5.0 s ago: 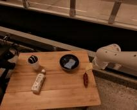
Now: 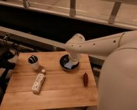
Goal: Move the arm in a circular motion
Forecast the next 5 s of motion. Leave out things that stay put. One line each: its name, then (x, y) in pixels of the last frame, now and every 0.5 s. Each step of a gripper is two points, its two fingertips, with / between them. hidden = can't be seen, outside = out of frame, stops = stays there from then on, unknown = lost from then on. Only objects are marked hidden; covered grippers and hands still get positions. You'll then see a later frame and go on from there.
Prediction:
robot's right gripper: (75, 64)/(75, 63) (79, 64)/(80, 63) (74, 62)/(74, 61) (77, 63)/(77, 62) (80, 63)/(80, 63) (75, 63)/(75, 62) (77, 64)/(77, 63) (79, 63)/(80, 63) (75, 65)/(75, 64) (77, 63)/(77, 62) (80, 65)/(80, 64)

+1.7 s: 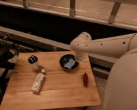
robot's right gripper: (80, 63)/(80, 62) (79, 64)/(79, 63) (75, 63)/(75, 62) (79, 65)/(80, 64) (76, 64)/(77, 63) (75, 65)/(75, 64) (77, 63)/(77, 62) (80, 66)/(80, 65) (79, 65)/(79, 64) (80, 66)/(81, 65) (80, 65)/(80, 64)

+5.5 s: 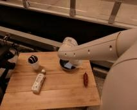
robot's right gripper: (80, 67)/(80, 66) (81, 65)/(81, 64) (82, 64)/(82, 63) (88, 56)/(88, 55) (87, 51)/(87, 51) (81, 55)/(81, 55) (74, 57)/(74, 56) (70, 60)/(70, 59) (71, 60)/(71, 60) (75, 60)/(76, 59) (78, 59)/(78, 58)

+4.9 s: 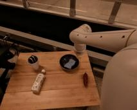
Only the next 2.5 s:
robot's right gripper: (78, 59)/(79, 58) (75, 56)/(75, 55) (76, 55)/(77, 54) (83, 54)/(83, 51) (80, 53)/(80, 52) (82, 54)/(82, 53)

